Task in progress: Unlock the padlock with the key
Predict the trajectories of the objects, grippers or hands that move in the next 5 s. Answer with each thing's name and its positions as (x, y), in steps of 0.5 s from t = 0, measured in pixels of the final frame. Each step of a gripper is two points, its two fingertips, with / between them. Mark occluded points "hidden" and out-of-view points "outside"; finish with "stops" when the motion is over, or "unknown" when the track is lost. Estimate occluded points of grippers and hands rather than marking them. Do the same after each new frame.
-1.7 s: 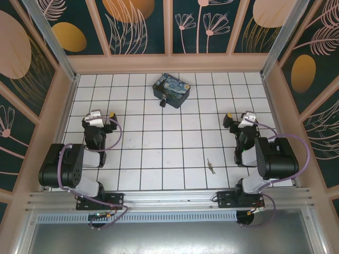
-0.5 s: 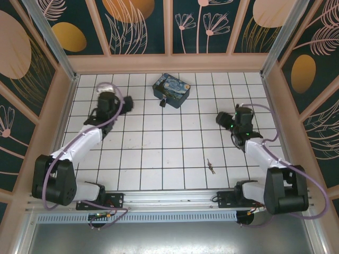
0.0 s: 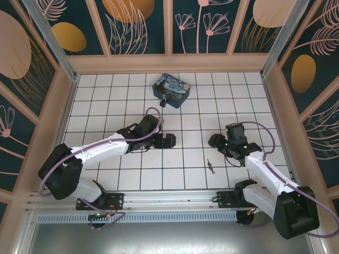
Starry Night tin box: (171, 90) (171, 90) (171, 90) (169, 96) (167, 109) (166, 123) (167, 126) stops
small black padlock: (163, 103) (163, 103) (163, 103) (166, 109) (167, 122) (166, 137) (168, 141) (168, 141) hidden hidden hidden
robot's left gripper: (157, 140)/(173, 140) (138, 82)/(154, 78) (152, 79)/(164, 76) (155, 89)/(167, 87) (146, 112)/(159, 109) (146, 123)/(159, 119) (150, 126)/(163, 122) (151, 142)/(166, 143) (177, 156)/(190, 157) (181, 153)/(194, 152) (179, 151)/(192, 150)
robot's right gripper: (211, 141)/(220, 147) (195, 97)/(207, 104) (181, 90)/(191, 98) (179, 85)/(188, 92) (171, 104)/(180, 109) (170, 116)/(180, 121) (175, 117)/(186, 123) (205, 138)/(214, 144) (210, 158)/(217, 164) (207, 161)/(213, 165) (208, 162)/(212, 165)

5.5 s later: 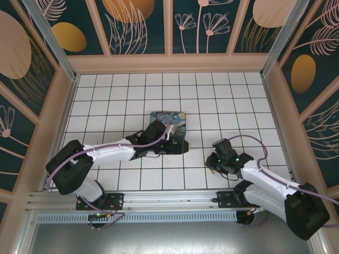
silver keys on a ring: (211, 167) (210, 166) (206, 165) (202, 162) (196, 157) (191, 153) (188, 148) (182, 147) (179, 146) (177, 146) (174, 146)
robot's left gripper: (176, 149)/(189, 148) (174, 148)/(187, 148) (176, 148)/(188, 148) (185, 150)/(191, 149) (186, 155)/(190, 152) (186, 153)/(190, 149) (184, 153)/(186, 145) (182, 147)/(183, 137) (180, 148)/(181, 136) (176, 150)/(176, 137) (176, 150)/(176, 136)
robot's right gripper: (208, 163)/(212, 165) (209, 164)/(211, 165) (205, 160)/(205, 160) (203, 157)/(203, 157) (199, 151)/(199, 151) (193, 147)/(193, 147) (190, 142)/(190, 142) (184, 142)/(184, 142) (183, 143)/(183, 143) (178, 142)/(178, 142) (176, 140)/(176, 140)

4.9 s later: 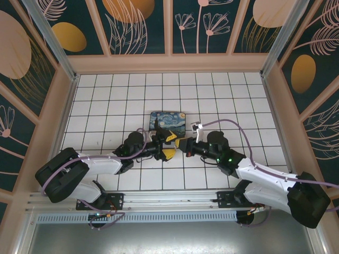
silver keys on a ring: (175, 146) (172, 146) (171, 144) (170, 143) (167, 145) (168, 145) (166, 145) (165, 145) (165, 145) (166, 143) (168, 138)
robot's left gripper: (176, 150)/(176, 136) (173, 148)/(173, 141) (172, 148)/(172, 139) (172, 147)/(171, 136) (168, 144)/(167, 138) (168, 147)/(167, 136) (168, 145)/(167, 136) (166, 143)/(165, 138) (165, 140)/(165, 140) (167, 128)/(167, 128) (169, 128)/(169, 128)
robot's right gripper: (176, 141)/(176, 141) (174, 142)/(174, 141) (175, 141)/(175, 141) (171, 138)/(171, 138) (169, 140)/(169, 140) (170, 139)/(170, 139) (166, 139)/(166, 139) (167, 140)/(167, 140) (167, 142)/(167, 142) (171, 143)/(174, 141) (172, 136)/(174, 135)

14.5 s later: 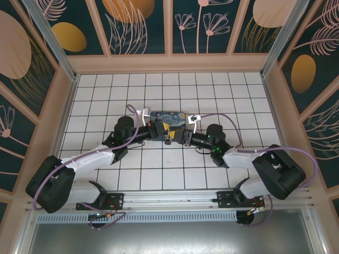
silver keys on a ring: (168, 135) (168, 133) (167, 132) (166, 133) (167, 133) (173, 133) (190, 130) (197, 129) stops
robot's left gripper: (168, 126)/(168, 126) (168, 125)/(168, 125) (166, 124)/(166, 124) (165, 124)/(165, 124) (163, 124)/(164, 124) (154, 131)/(160, 128) (161, 142)/(174, 142) (163, 141)/(174, 142) (163, 143)/(171, 144) (164, 142)/(170, 142) (163, 143)/(167, 143)
robot's right gripper: (170, 133)/(172, 132) (169, 131)/(170, 130) (169, 129)/(169, 129) (167, 131)/(167, 131) (167, 131)/(167, 131) (174, 131)/(174, 131) (194, 130)/(194, 130) (198, 128)/(198, 128) stops

